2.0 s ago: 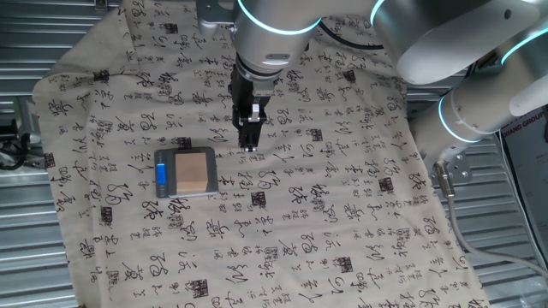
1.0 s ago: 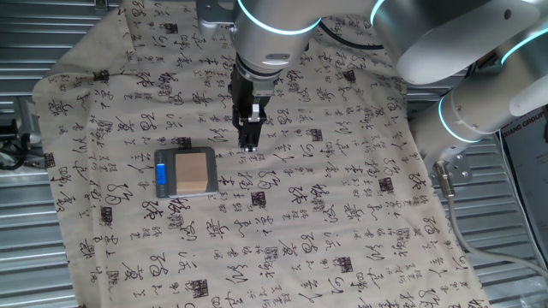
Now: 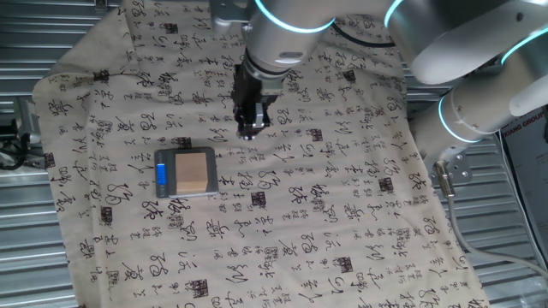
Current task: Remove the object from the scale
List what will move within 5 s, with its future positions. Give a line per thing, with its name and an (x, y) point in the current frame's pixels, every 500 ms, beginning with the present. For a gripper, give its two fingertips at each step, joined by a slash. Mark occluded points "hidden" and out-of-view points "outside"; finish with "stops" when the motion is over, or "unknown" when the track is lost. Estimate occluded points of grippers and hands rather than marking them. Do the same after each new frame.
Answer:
gripper: (241, 134)/(237, 114) (240, 124)/(240, 123) (239, 124)/(239, 124) (239, 124)/(239, 124) (240, 124)/(240, 124) (232, 124)/(232, 124) (217, 126)/(217, 126) (218, 126)/(218, 125) (217, 130)/(217, 122) (213, 139)/(212, 117) (204, 155)/(204, 107)

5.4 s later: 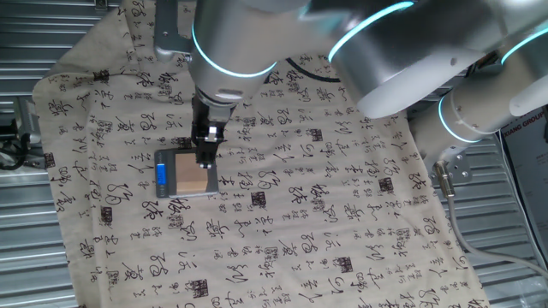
gripper: (202, 159)/(203, 110) (196, 167)/(198, 118) (194, 172)/(196, 123) (196, 175)/(198, 127) (195, 178)/(199, 131) (195, 180)/(200, 133) (195, 179)/(199, 139) (196, 178)/(199, 140) (196, 182)/(200, 134) stops

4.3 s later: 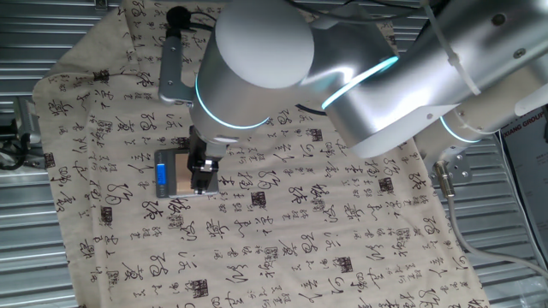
gripper: (197, 182)/(200, 134) (196, 182)/(200, 134) (197, 181)/(198, 134) (199, 181)/(196, 134) (198, 181)/(199, 134) (196, 182)/(197, 134) (192, 183)/(194, 136) (188, 191)/(192, 145) (188, 191)/(192, 145) (186, 188)/(189, 150) (185, 188)/(189, 151)

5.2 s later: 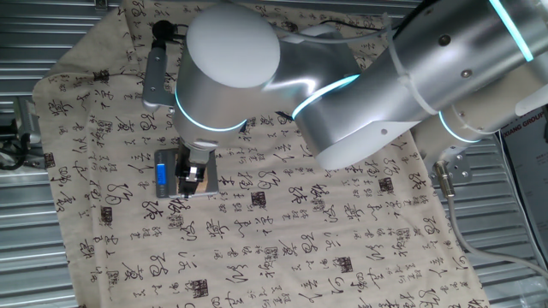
tan wooden block: (191, 173) (191, 173) (191, 173) (191, 173) (192, 173) (193, 174) (192, 177) (190, 184) (189, 193) (190, 201) (191, 210)
gripper: (185, 188)/(189, 151) (185, 184)/(188, 156) (185, 183)/(189, 156) (185, 184)/(188, 157) (186, 185)/(188, 157) (186, 187)/(189, 159) (188, 188)/(191, 160) (184, 195)/(187, 166) (181, 204)/(185, 174) (181, 212)/(184, 182) (185, 223)/(186, 193)

